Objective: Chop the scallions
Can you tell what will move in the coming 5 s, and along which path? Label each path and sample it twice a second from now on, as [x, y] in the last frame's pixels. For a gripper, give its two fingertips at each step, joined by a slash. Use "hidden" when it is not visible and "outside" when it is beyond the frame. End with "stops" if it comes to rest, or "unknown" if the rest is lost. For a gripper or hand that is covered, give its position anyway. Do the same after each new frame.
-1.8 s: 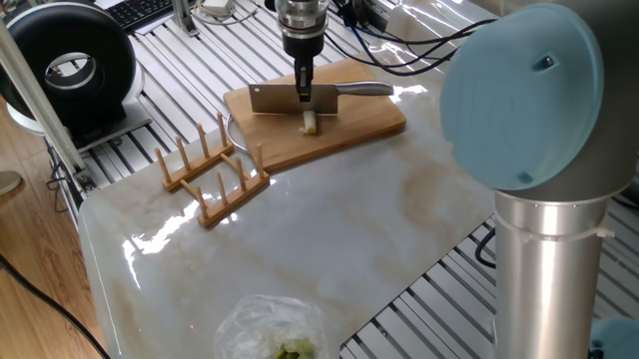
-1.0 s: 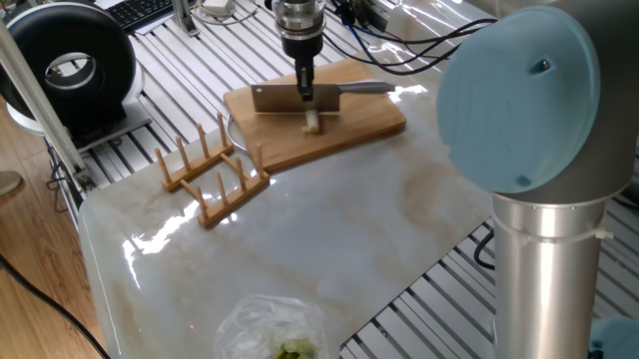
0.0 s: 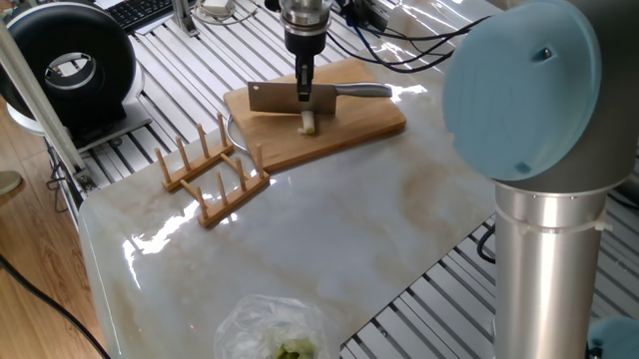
short scallion piece: [308, 122] [308, 122] [311, 121] [314, 120] [318, 119] [315, 119] [312, 120] [311, 120] [312, 119] [321, 118] [321, 118]
gripper: [302, 101]/[302, 101] [305, 100]/[305, 100] [309, 99]/[309, 99] [310, 99]/[310, 98] [311, 98]/[311, 98] [310, 96]/[310, 95] [306, 94]/[306, 94] [304, 97]/[304, 96] [306, 99]/[306, 99] [314, 97]/[314, 96] [320, 97]/[320, 97]

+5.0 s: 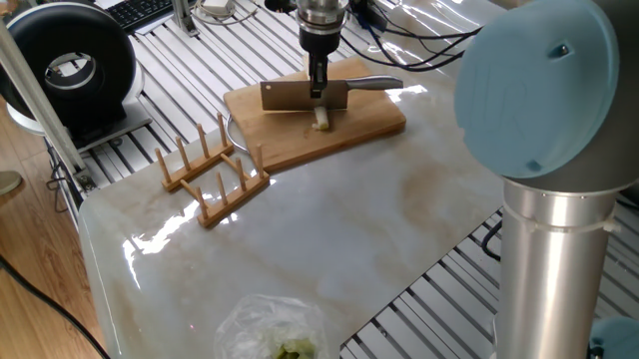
steel cleaver: [324, 93] [325, 90] [320, 92] [315, 94] [313, 94] [317, 93] [321, 93] [323, 94] [319, 96] [311, 95] [310, 95]
short scallion piece: [321, 118] [324, 116] [319, 117] [313, 118] [310, 118] [313, 118] [316, 118] [318, 119] [316, 120] [307, 120] [307, 119]
gripper: [319, 98]/[319, 97] [316, 95]/[316, 94] [305, 97]/[305, 97] [301, 99]/[301, 99] [303, 96]/[303, 96] [307, 98]/[307, 97] [312, 97]/[312, 97] [316, 99]/[316, 98] [309, 101]/[309, 100] [304, 97]/[304, 97] [299, 95]/[299, 95]

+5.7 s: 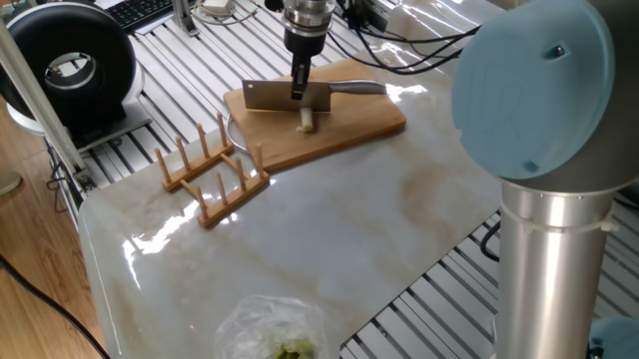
steel cleaver: [308, 95] [306, 94] [306, 94] [306, 93] [306, 95] [321, 95] [324, 95] [324, 85] [320, 80] [320, 68] [321, 59]
gripper: [296, 99]/[296, 98] [296, 96]/[296, 96] [293, 98]/[293, 98] [294, 98]/[294, 97] [296, 100]/[296, 99] [315, 96]/[315, 95] [318, 95]/[318, 94] [313, 90]/[313, 89] [307, 84]/[308, 84] [308, 71]/[308, 70] [307, 61]/[307, 61]

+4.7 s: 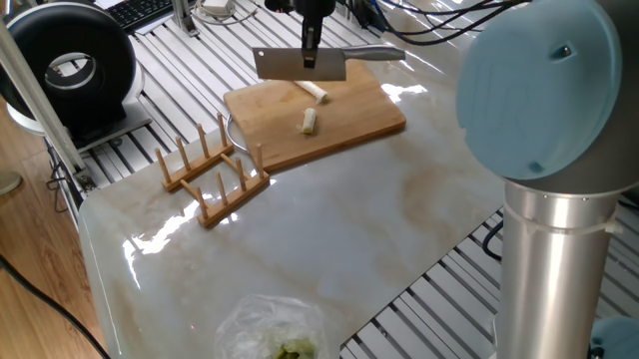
steel cleaver: [321, 63] [319, 56] [316, 52] [314, 53] [315, 54] [323, 56] [337, 63] [339, 62] [331, 53] [318, 42] [315, 38]
gripper: [308, 67]/[308, 67] [306, 60]/[306, 59] [301, 56]/[302, 55] [301, 56]/[301, 55] [304, 62]/[303, 61] [311, 58]/[310, 58] [322, 67]/[323, 66] [325, 66]/[325, 66] [314, 49]/[315, 49] [304, 46]/[304, 45] [298, 38]/[298, 38]

